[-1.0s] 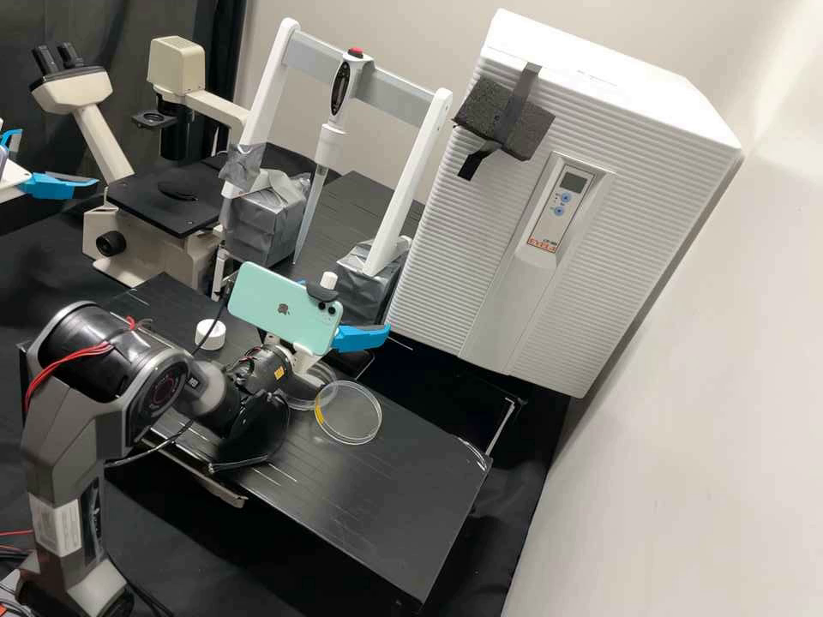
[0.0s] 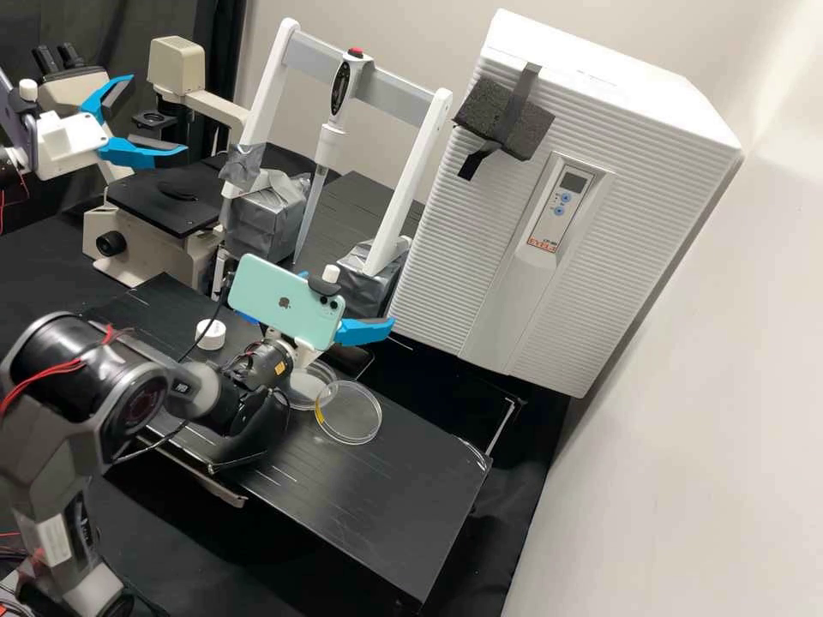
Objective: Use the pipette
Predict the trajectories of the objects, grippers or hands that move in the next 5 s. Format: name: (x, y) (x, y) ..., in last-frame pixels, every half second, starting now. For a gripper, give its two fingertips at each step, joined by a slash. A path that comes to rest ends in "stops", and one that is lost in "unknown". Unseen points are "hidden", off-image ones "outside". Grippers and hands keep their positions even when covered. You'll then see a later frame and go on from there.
robot's left gripper: (166, 155)/(115, 86) (182, 140)/(133, 77) (184, 140)/(150, 85) (182, 145)/(150, 91) (181, 143)/(149, 90) (181, 146)/(148, 94) (181, 146)/(148, 94) (181, 146)/(148, 95) (180, 150)/(148, 99) (180, 153)/(148, 102) (178, 160)/(145, 109)
robot's right gripper: (390, 326)/(309, 281) (393, 215)/(297, 166) (383, 149)/(283, 110) (358, 135)/(333, 125) (354, 130)/(329, 120) (349, 128)/(325, 118) (347, 128)/(323, 118) (346, 127)/(322, 118) (344, 129)/(319, 120) (353, 130)/(328, 120) (359, 112)/(333, 101)

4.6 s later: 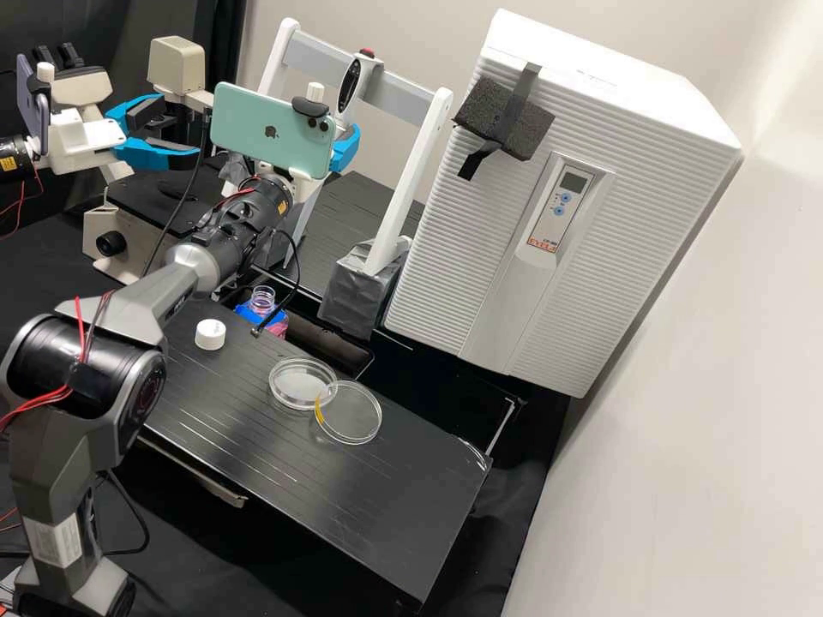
white electronic pipette: (331, 148) (319, 141) (307, 135) (333, 143) (327, 144) stops
robot's left gripper: (180, 154)/(148, 102) (177, 160)/(144, 111) (175, 161)/(142, 113) stops
robot's right gripper: (353, 128)/(328, 119) (360, 108)/(334, 97) (340, 101)/(314, 89) (362, 122)/(338, 109) (348, 127)/(324, 114) (376, 148)/(284, 98) (378, 143)/(285, 98) (379, 145)/(289, 104) (348, 130)/(324, 119) (347, 132)/(324, 121) (343, 136)/(320, 126)

